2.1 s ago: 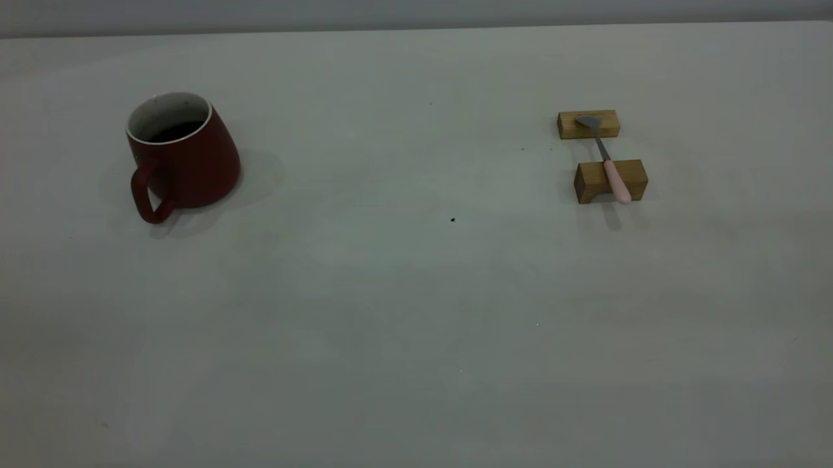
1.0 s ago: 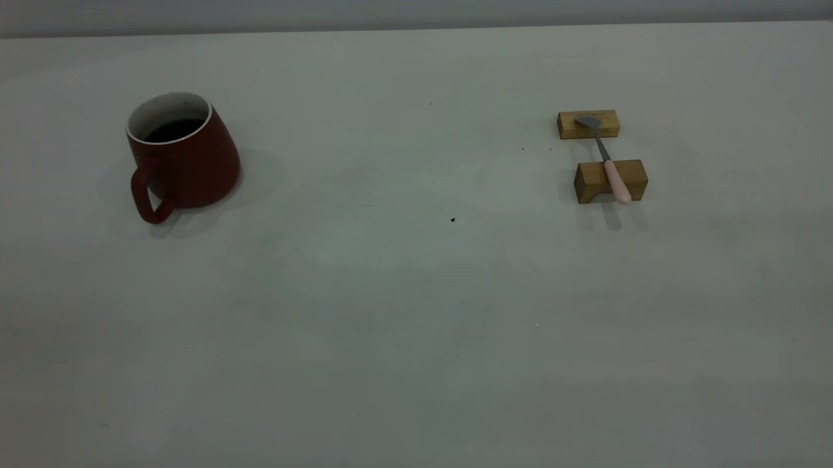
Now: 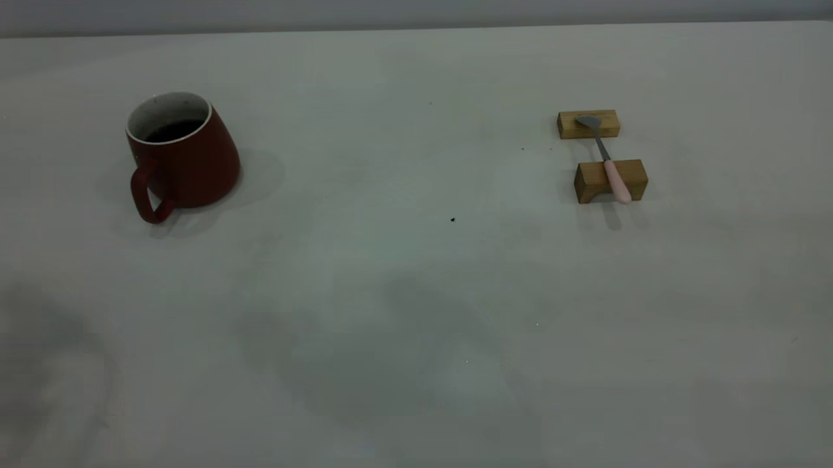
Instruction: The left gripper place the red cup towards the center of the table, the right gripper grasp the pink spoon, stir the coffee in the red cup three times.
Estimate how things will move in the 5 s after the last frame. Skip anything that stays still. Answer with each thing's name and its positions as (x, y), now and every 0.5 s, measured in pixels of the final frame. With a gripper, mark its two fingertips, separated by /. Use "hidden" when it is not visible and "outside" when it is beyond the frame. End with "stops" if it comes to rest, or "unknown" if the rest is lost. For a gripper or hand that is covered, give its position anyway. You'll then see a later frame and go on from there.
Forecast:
red cup: (184, 153) (184, 153) (184, 153) (184, 153) (189, 153) (211, 151) (260, 151) (328, 155) (377, 161) (407, 167) (409, 168)
robot's left gripper: outside outside (30, 98)/(18, 153) (94, 112)/(85, 157) (141, 123)/(130, 166) (164, 127)/(157, 169) (211, 123)/(206, 166) (286, 125)/(279, 169) (347, 154)/(344, 198) (352, 100)/(354, 146) outside

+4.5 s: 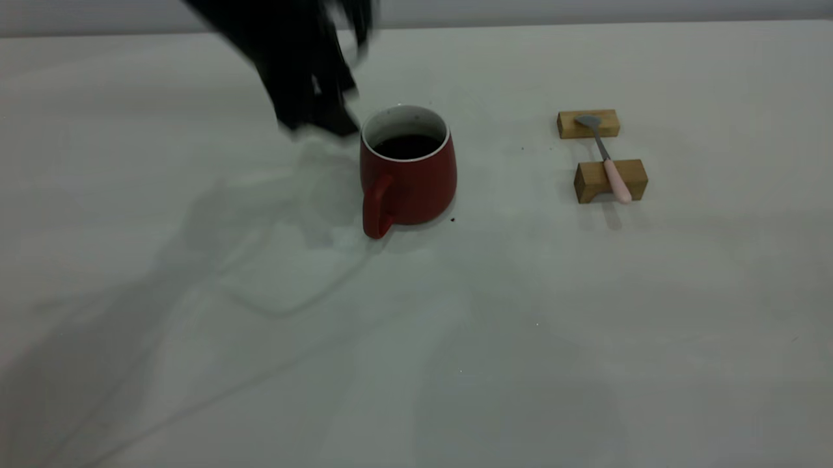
robot's left gripper: (349, 89)/(353, 134) outside outside outside outside outside outside stops
robot's right gripper: outside outside outside outside outside outside outside outside outside outside (637, 162)/(706, 151)

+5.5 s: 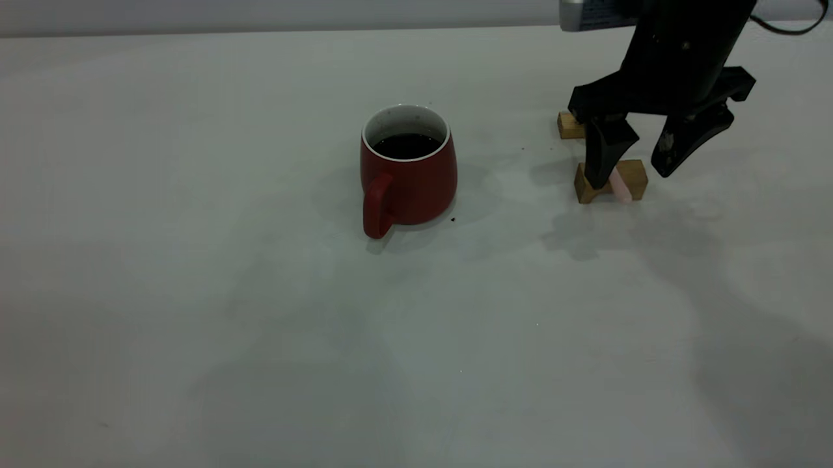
pink-handled spoon: (607, 160) (607, 160) (607, 160) (608, 159) (610, 158) (583, 93) (490, 9) (375, 19) (372, 85) (395, 114) (376, 122)
robot's right gripper: (594, 180)/(657, 167) (597, 200)/(655, 184) (605, 189)/(663, 175) (604, 197)/(660, 183) (614, 197)/(644, 189) (635, 97)/(648, 95) outside outside (352, 57)/(349, 68) (357, 78)/(355, 89) (351, 86)/(348, 95)

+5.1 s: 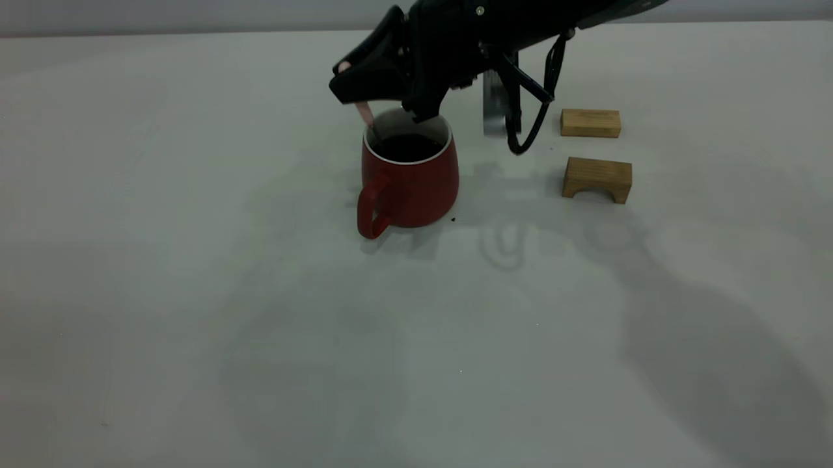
pink-handled spoon: (371, 122) (396, 118) (379, 127) (391, 131) (396, 138) (387, 168) stops
robot's right gripper: (345, 77)/(343, 88) (388, 80)/(386, 89) (352, 80)/(348, 87) (374, 87)/(373, 96) (373, 79)/(376, 104) outside/(440, 59) outside outside outside outside outside

